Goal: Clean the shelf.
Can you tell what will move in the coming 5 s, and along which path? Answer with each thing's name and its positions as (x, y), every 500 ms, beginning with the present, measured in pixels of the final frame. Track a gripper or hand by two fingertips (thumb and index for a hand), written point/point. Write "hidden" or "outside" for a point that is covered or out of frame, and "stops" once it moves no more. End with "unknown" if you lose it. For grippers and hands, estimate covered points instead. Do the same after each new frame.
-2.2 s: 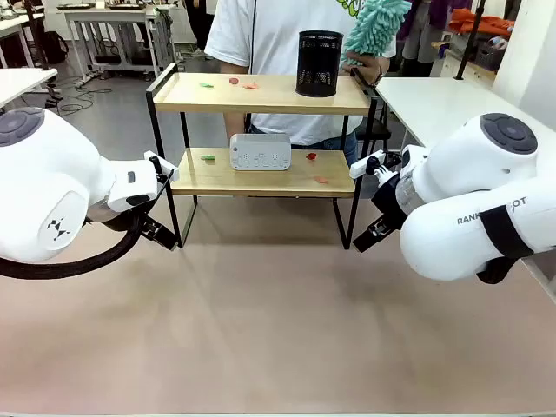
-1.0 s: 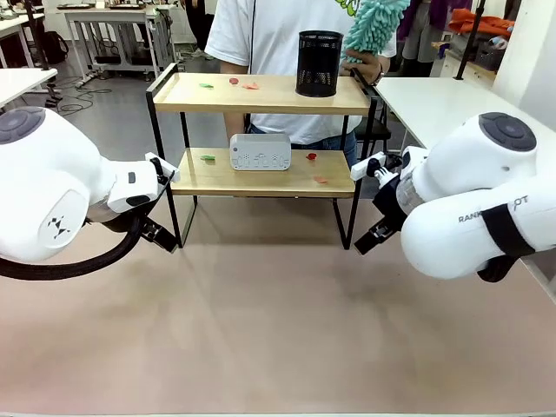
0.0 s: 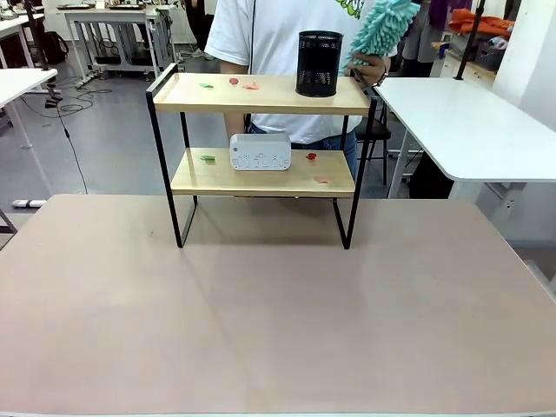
teal microfiber duster: (387, 18) (408, 42) (416, 93) (413, 116) (417, 116) (420, 116) (421, 116) (417, 116) (414, 116) stops
hand on the right: (361, 49)/(353, 55) (368, 65)/(362, 72) (371, 94)/(367, 104) (371, 108)/(365, 120) (373, 108)/(367, 120) (374, 108)/(368, 120) (375, 108)/(368, 120) (373, 109)/(365, 121) (371, 109)/(363, 121) (368, 111)/(359, 123) (366, 113)/(356, 126)
robot's right gripper: outside outside outside outside outside (541, 163)/(547, 112) (468, 154)/(471, 105) (433, 153)/(433, 105) (434, 152)/(435, 109) (431, 136)/(433, 105) (428, 124)/(429, 117)

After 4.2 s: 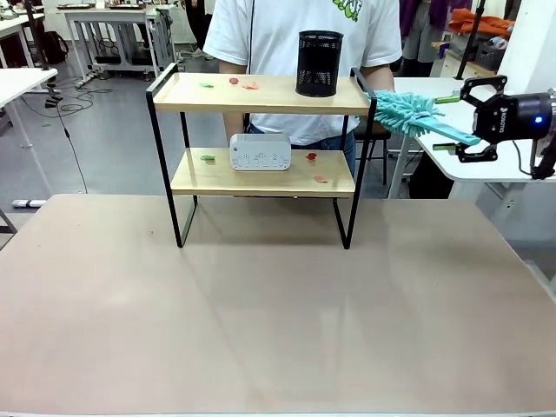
teal microfiber duster: (413, 116) (412, 116) (411, 116) (416, 116) (482, 117) (521, 137) (524, 147) (526, 143) (526, 143) (526, 142) (525, 136)
black mesh pen holder: (319, 63) (319, 63) (319, 63) (319, 63) (319, 63) (319, 63) (319, 63) (319, 63) (319, 63) (318, 56) (312, 17)
hand on the right: (370, 109)/(361, 122) (367, 111)/(358, 124) (365, 113)/(354, 127) (369, 122)/(361, 136) outside outside outside outside (301, 40)/(301, 35) (295, 49)/(341, 31) (299, 15)/(316, 12)
robot's right gripper: (429, 136)/(429, 119) (429, 122)/(429, 119) (428, 124)/(429, 118) (428, 131)/(429, 124) (551, 126)/(549, 119) outside stops

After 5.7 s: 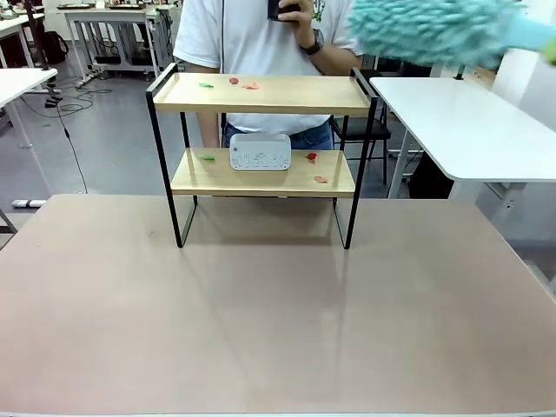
teal microfiber duster: (473, 31) (427, 43) (384, 49) (344, 59) (318, 78) (283, 77) (253, 84) (243, 86) (249, 78) (301, 90) (401, 131)
black mesh pen holder: (287, 1) (279, 0) (289, 0) (298, 0) (307, 0) (307, 0) (314, 0) (321, 0) stops
green paper scrap: (207, 85) (207, 85) (207, 85) (207, 85) (207, 85) (205, 85) (180, 93) (160, 101) hidden (160, 101) (160, 101)
red paper scrap: (234, 81) (234, 81) (234, 81) (234, 81) (234, 81) (226, 82) hidden hidden (282, 268) stops
orange paper scrap: (251, 86) (251, 86) (251, 86) (251, 86) (251, 86) (240, 87) (208, 136) (199, 181) stops
hand on the right: (278, 1)/(280, 3) (270, 0)/(272, 2) (281, 0)/(280, 4) (292, 0)/(288, 6) (301, 0)/(296, 6) (301, 0)/(296, 8) (307, 0)/(305, 5) (314, 0)/(314, 3) stops
robot's right gripper: outside (478, 74)/(472, 72) (455, 72)/(449, 70) (375, 85)/(369, 83) (348, 106)/(342, 105) (313, 107)/(307, 106) (294, 114)/(290, 113) (319, 121)/(317, 120) (340, 113)/(339, 113) (385, 90)/(385, 87) outside

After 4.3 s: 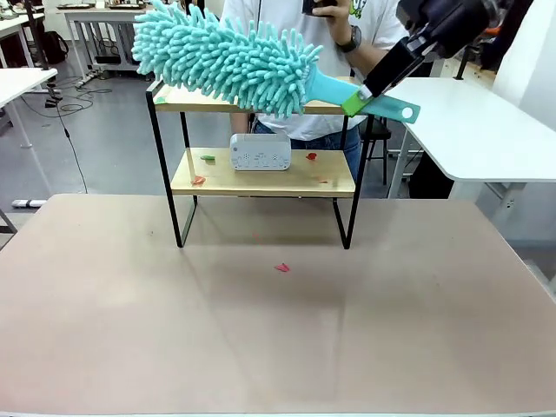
teal microfiber duster: (261, 74) (361, 114) (461, 155) (500, 179) (491, 170) (439, 101) (338, 98) (304, 83) (292, 83) (269, 86) (243, 90)
robot's right gripper: (347, 112)/(346, 111) (538, 67)/(543, 59) outside outside outside (504, 145)/(507, 138) (385, 134)/(383, 130) (355, 113)/(352, 109) (340, 114)/(337, 111) (314, 118)/(311, 115) (299, 119)/(296, 116)

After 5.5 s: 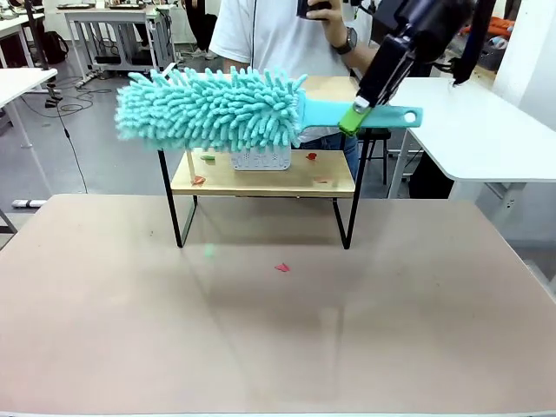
teal microfiber duster: (254, 111) (279, 87) (438, 83) (533, 147) (547, 179) (547, 179) (547, 177) (547, 177) (548, 170) (530, 191) (475, 226)
black mesh pen holder: (315, 0) (315, 0) (314, 0) (316, 23) (325, 56) (327, 63) stops
white power strip: (261, 152) (261, 152) (261, 152) (261, 152) (261, 152) (261, 152) (263, 137) (275, 63) (282, 3) (272, 1) (275, 0)
hand on the right: (308, 0)/(308, 3) (308, 0)/(308, 3) (307, 0)/(307, 3) (301, 8)/(329, 8) (302, 44)/(346, 34) outside (263, 119)/(266, 126) (273, 53)/(272, 60) (278, 0)/(274, 6) (267, 0)/(263, 3) (271, 0)/(266, 4)
robot's right gripper: (342, 133)/(341, 130) (366, 118)/(367, 115) (530, 128)/(534, 122) outside outside outside outside outside outside outside outside

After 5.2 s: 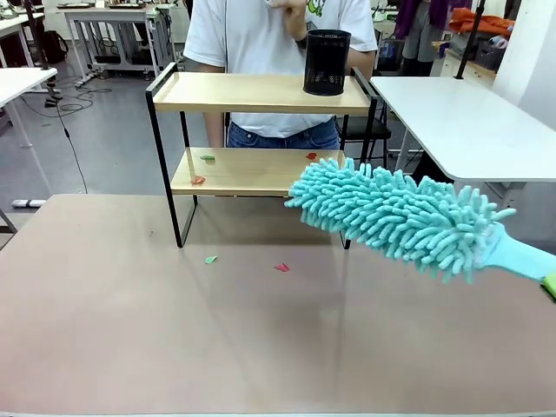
teal microfiber duster: (447, 233) (451, 238) (425, 233) (408, 208) (389, 191) (365, 183) (355, 176) (353, 172) (349, 170) (342, 168) (334, 165)
white power strip: (278, 0) (299, 0) (312, 0) stops
hand on the right: (275, 0)/(270, 4) (296, 0)/(292, 5) (309, 0)/(304, 5) stops
robot's right gripper: (546, 297)/(547, 293) outside (479, 289)/(474, 287) (462, 256)/(457, 254) (422, 237)/(416, 236) (385, 225)/(379, 223) (374, 216)/(368, 214) (371, 213)/(365, 212) (369, 211)/(363, 210) (363, 196)/(358, 194) (346, 204)/(341, 202)

